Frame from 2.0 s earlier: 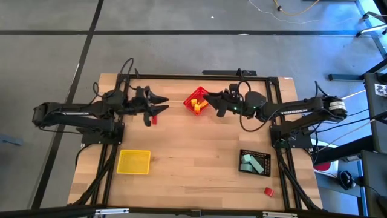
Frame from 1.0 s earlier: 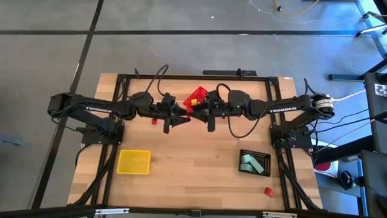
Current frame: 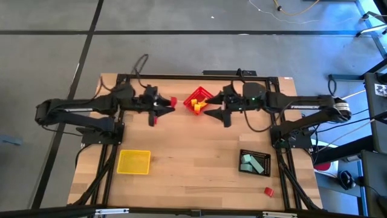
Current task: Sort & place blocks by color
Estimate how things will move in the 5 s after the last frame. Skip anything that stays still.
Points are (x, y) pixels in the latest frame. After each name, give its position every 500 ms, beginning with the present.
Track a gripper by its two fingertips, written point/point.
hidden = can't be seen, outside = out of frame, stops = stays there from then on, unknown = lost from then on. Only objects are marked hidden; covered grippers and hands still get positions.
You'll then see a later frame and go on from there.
red triangular block: (173, 103) (165, 110) (159, 116) hidden hidden hidden (133, 167) stops
robot's left gripper: (175, 105)/(175, 109) (165, 104)/(165, 108) (155, 128)/(155, 131) (125, 158)/(125, 163) (132, 160)/(132, 165) (132, 158)/(131, 167) (145, 144)/(147, 153) (149, 119)/(157, 119) (150, 116)/(158, 116) (151, 120)/(159, 121) (154, 123)/(157, 124)
robot's right gripper: (204, 112)/(205, 102) (208, 113)/(209, 103) (209, 113)/(209, 103) (209, 114)/(210, 104) (209, 115)/(211, 104) (210, 115)/(211, 104) (209, 114)/(211, 103) (209, 111)/(212, 102) stops

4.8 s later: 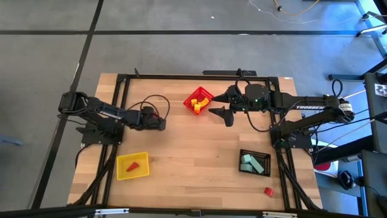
red rectangular block: (155, 119) (164, 121) (172, 124) (154, 141) (135, 159) stops
robot's left gripper: (152, 122)/(158, 123) (161, 117)/(163, 119) (170, 123)/(170, 126) (149, 140)/(148, 144) (132, 158)/(130, 161) (130, 161)/(130, 164) (127, 159)/(128, 163) (129, 161)/(130, 165) (132, 157)/(133, 163) (135, 156)/(136, 163) (155, 109)/(157, 117)
robot's right gripper: (209, 110)/(212, 100) (209, 110)/(212, 100) (198, 118)/(200, 109) (195, 123)/(196, 113) (196, 123)/(196, 114) (196, 124)/(197, 114) (196, 124)/(197, 114) (196, 124)/(197, 114) (196, 124)/(197, 114) (196, 124)/(197, 114) (197, 121)/(198, 111)

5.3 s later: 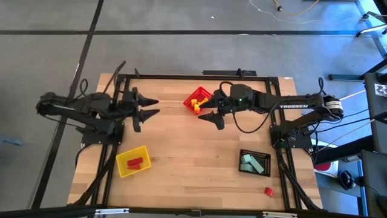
robot's left gripper: (158, 102)/(159, 109) (166, 105)/(166, 113) (166, 105)/(166, 112) (166, 105)/(165, 112) (166, 105)/(165, 112) (165, 102)/(166, 109) stops
robot's right gripper: (199, 117)/(199, 107) (198, 114)/(199, 105) (215, 142)/(213, 137) (259, 194)/(268, 187) (266, 196)/(275, 188) (263, 194)/(271, 185) (268, 196)/(274, 186) (266, 198)/(272, 189) (266, 201)/(271, 191) (267, 199)/(272, 189) (267, 196)/(272, 189)

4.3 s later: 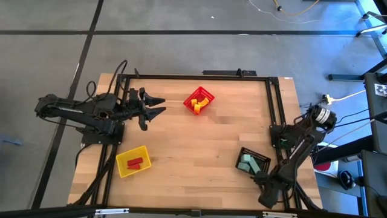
red cylindrical block: hidden hidden hidden hidden (204, 130) (198, 120) (196, 122) (195, 123) (195, 123) (195, 124) (182, 123)
robot's left gripper: (165, 100)/(166, 107) (165, 99)/(166, 106) (165, 99)/(166, 106) (165, 99)/(166, 107) (166, 100)/(167, 108) (176, 107)/(177, 116) (199, 117)/(199, 127) (199, 118)/(199, 128) (199, 119)/(199, 129) (199, 120)/(198, 128) (194, 118)/(194, 126)
robot's right gripper: (269, 199)/(274, 188) (267, 198)/(272, 188) (269, 196)/(271, 191) (244, 195)/(243, 190) (199, 127)/(199, 124) (196, 121)/(196, 120) (194, 124)/(194, 123) stops

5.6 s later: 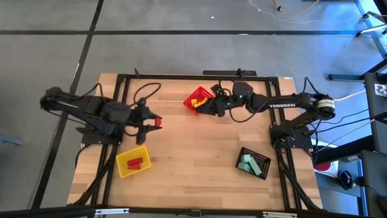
red cylindrical block: (158, 122) (153, 124) (151, 124) hidden hidden hidden (142, 162) stops
robot's left gripper: (162, 120)/(162, 127) (156, 123)/(157, 129) (155, 122)/(155, 128) (138, 156)/(137, 162) (142, 156)/(141, 163) (142, 154)/(141, 163) (155, 127)/(155, 135) (148, 93)/(148, 94) (152, 96)/(153, 96) (158, 104)/(158, 104) (158, 112)/(158, 112)
robot's right gripper: (196, 111)/(194, 110) (218, 101)/(220, 95) (224, 107)/(227, 99) (224, 107)/(227, 99) (224, 107)/(227, 99) (224, 108)/(227, 99) (224, 108)/(227, 100) (224, 108)/(227, 100) (224, 108)/(227, 100) (232, 108)/(232, 108) (236, 110)/(236, 109)

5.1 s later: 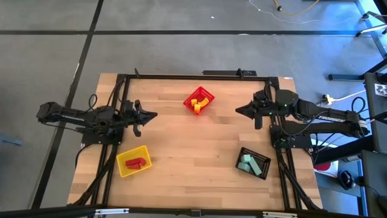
robot's left gripper: (157, 114)/(157, 114) (153, 117)/(153, 117) (154, 122)/(154, 122) stops
robot's right gripper: (236, 110)/(236, 110) (236, 112)/(236, 112) (236, 113)/(236, 113) (245, 119)/(245, 119) (246, 132)/(246, 132) (242, 131)/(242, 131) stops

